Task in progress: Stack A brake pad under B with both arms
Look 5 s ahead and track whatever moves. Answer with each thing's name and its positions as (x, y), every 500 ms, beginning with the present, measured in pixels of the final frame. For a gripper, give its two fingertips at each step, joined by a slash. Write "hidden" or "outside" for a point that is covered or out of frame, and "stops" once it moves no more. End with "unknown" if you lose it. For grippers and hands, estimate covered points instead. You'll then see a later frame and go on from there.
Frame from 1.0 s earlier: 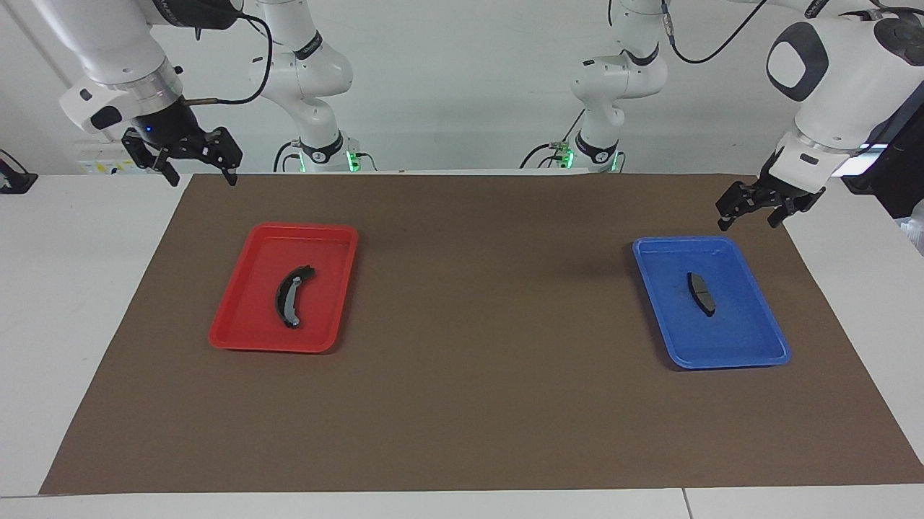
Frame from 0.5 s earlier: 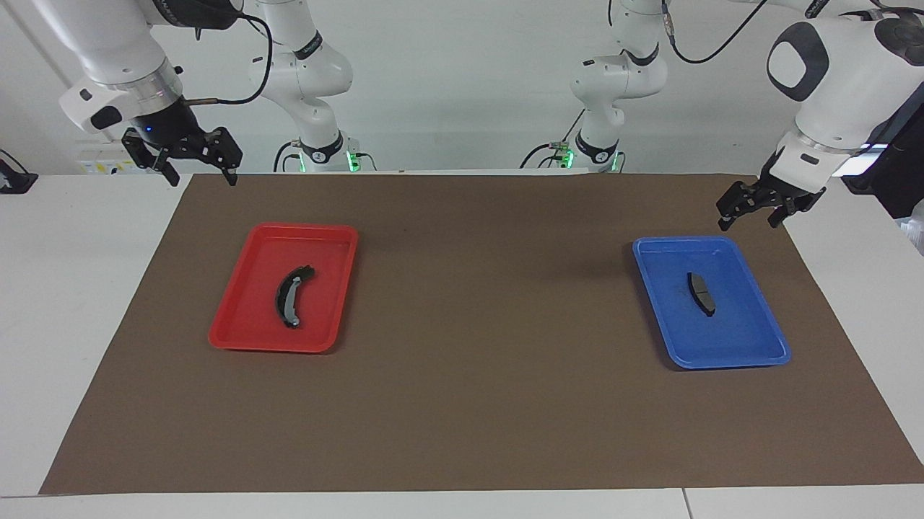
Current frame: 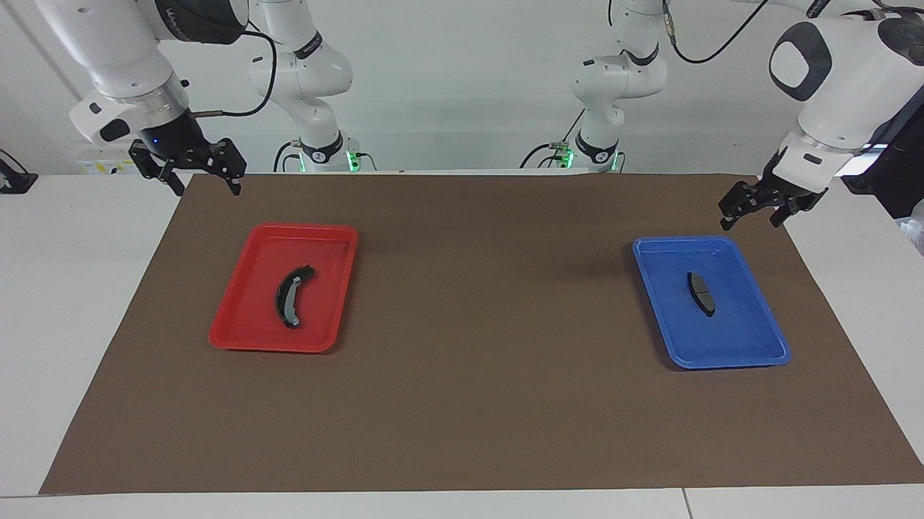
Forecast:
curved black and grey brake shoe: (293, 296) (293, 296) (293, 296) (293, 296) (293, 296) (293, 296) (292, 296) (285, 296) (273, 294) stops
small dark brake pad: (702, 293) (702, 293) (702, 293) (702, 293) (702, 293) (702, 293) (704, 295) (660, 296) (581, 297) (527, 300) (515, 298)
robot's left gripper: (731, 225)/(776, 222) (729, 237)/(774, 233) (718, 274)/(758, 271) (697, 291)/(733, 287) (687, 292)/(718, 289) (693, 292)/(708, 291) (700, 292)/(715, 290) (658, 293)/(674, 290) (567, 292)/(583, 290) (515, 296)/(531, 295) (500, 294)/(526, 293)
robot's right gripper: (180, 189)/(233, 189) (219, 243)/(265, 242) (259, 289)/(300, 288) (267, 290)/(300, 290) (269, 291)/(300, 291) (272, 294)/(301, 293) (279, 295)/(296, 295) (272, 294)/(290, 294) (258, 285)/(278, 284) stops

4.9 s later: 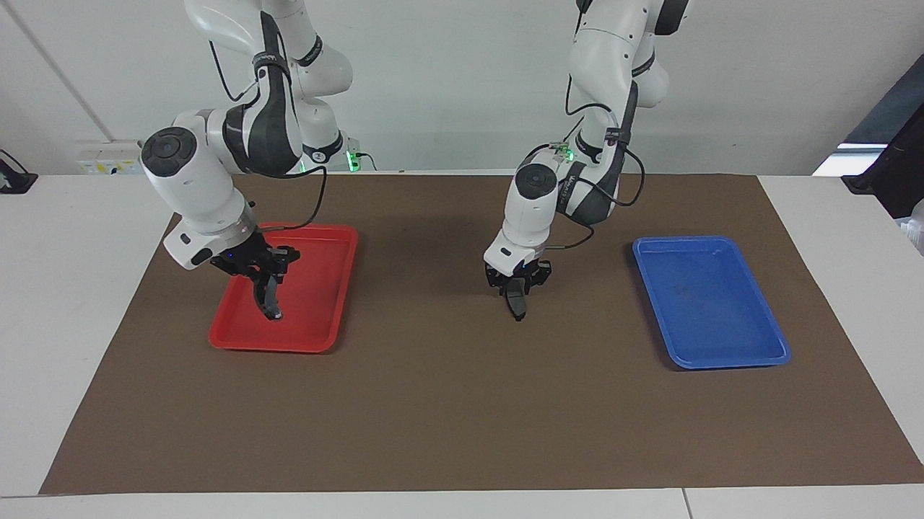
curved black and grey brake shoe: (269, 290) (295, 288) (410, 284) (503, 292) (513, 297) stops
robot's left gripper: (501, 294)/(524, 293) (520, 297)/(559, 294) (615, 286)/(656, 282) (695, 247)/(739, 244) (728, 218)/(774, 214) stops
robot's right gripper: (258, 281)/(278, 281) (282, 282)/(302, 280) (409, 271)/(427, 267) (487, 289)/(504, 287) (497, 298)/(513, 295) (500, 296)/(517, 293) (474, 298)/(513, 292) (337, 251)/(385, 253) (188, 189)/(238, 191) (174, 177)/(224, 178) (165, 178)/(218, 178)

